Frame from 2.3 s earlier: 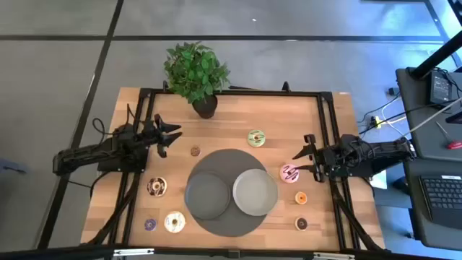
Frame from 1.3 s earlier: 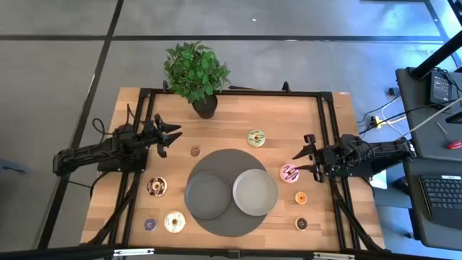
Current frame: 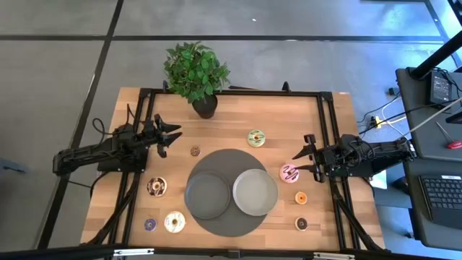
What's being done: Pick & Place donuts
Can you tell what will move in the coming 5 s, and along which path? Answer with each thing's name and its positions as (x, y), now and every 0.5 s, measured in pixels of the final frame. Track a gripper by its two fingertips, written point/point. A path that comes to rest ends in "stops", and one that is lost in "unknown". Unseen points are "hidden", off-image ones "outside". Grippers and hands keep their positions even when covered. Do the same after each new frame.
robot's right gripper: (295, 168)/(292, 159) (295, 168)/(292, 159) (295, 168)/(292, 159) (295, 168)/(292, 159) (297, 173)/(294, 164) (292, 162)/(289, 154) (280, 140)/(281, 133) (267, 129)/(271, 123) (259, 134)/(264, 129) (260, 136)/(264, 131) (262, 133)/(262, 133)

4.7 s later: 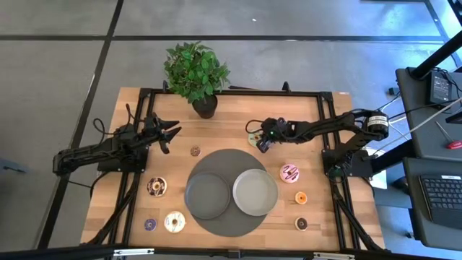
green iced donut: (256, 138) (256, 134) (257, 176) (254, 179) stops
pink iced donut: (289, 173) (289, 173) (289, 173) (289, 173) (289, 173) (289, 173) (289, 173) (289, 173) (289, 173) (278, 183) (267, 192)
robot's right gripper: (261, 135)/(263, 134) (260, 131)/(260, 130) (260, 171)/(260, 171) (258, 174)/(258, 174) (259, 176)/(260, 173) (272, 170)/(274, 165) (293, 166)/(297, 162) (293, 170)/(296, 167) (293, 170)/(294, 169) (293, 165)/(293, 165) (269, 185)/(269, 185)

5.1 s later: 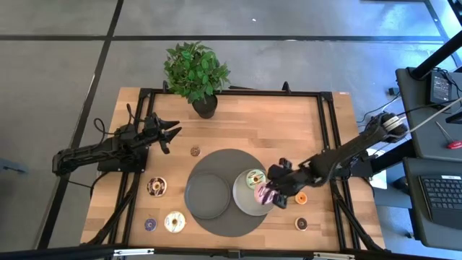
pink iced donut: (265, 194) (258, 203) stops
small brown sprinkled donut: (195, 151) (195, 151) (195, 151) (195, 151) (195, 151) (195, 151) (195, 151) (195, 151) (195, 151) (195, 151) (207, 160)
robot's left gripper: (180, 123)/(182, 128) (180, 123)/(182, 128) (180, 123)/(182, 128) (180, 123)/(182, 128) (184, 136)/(183, 141) (189, 145)/(191, 150) (191, 142)/(194, 146) (193, 146)/(196, 150) (193, 148)/(195, 152) (193, 149)/(194, 150) (206, 159)/(206, 159)
robot's right gripper: (267, 187)/(267, 187) (259, 197)/(259, 197) (259, 198)/(259, 197) (260, 198)/(260, 193) (280, 176)/(281, 171) (280, 167)/(281, 163) stops

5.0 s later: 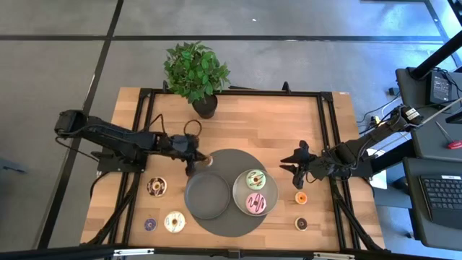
small brown sprinkled donut: (207, 160) (204, 183) (207, 187) stops
robot's left gripper: (206, 159)/(206, 159) (204, 181)/(204, 181) (207, 185)/(207, 185) (207, 185)/(207, 186) (206, 186)/(206, 188) (195, 182)/(196, 186) (167, 176)/(167, 180) (157, 176)/(158, 181) (159, 178)/(158, 183) (161, 181)/(161, 185) (162, 181)/(161, 183)

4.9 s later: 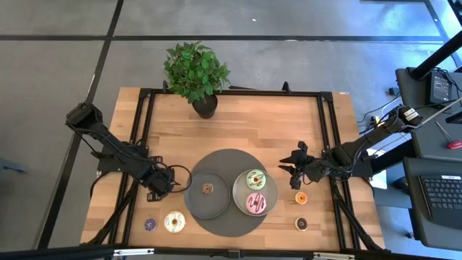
large chocolate donut: hidden hidden (175, 183) (218, 182) (238, 186) (245, 189) stops
robot's left gripper: (162, 180)/(162, 184) (161, 181)/(161, 181) (177, 174)/(177, 174) (220, 175)/(220, 175) (242, 180)/(242, 180) (247, 184)/(247, 184) (246, 188)/(246, 189) (247, 183)/(247, 184) (247, 180)/(246, 186) (228, 174)/(227, 181) (194, 189)/(194, 196)

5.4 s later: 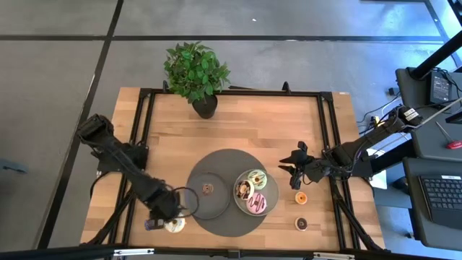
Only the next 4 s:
small purple donut: (150, 225) hidden hidden hidden hidden hidden hidden hidden (189, 198)
robot's left gripper: (160, 207)/(160, 213) (150, 219)/(149, 226) (153, 218)/(153, 225) (152, 216)/(151, 222) (152, 217)/(151, 224) (151, 218)/(150, 224) (151, 218)/(150, 224) (149, 221)/(149, 226) (172, 213)/(172, 213)

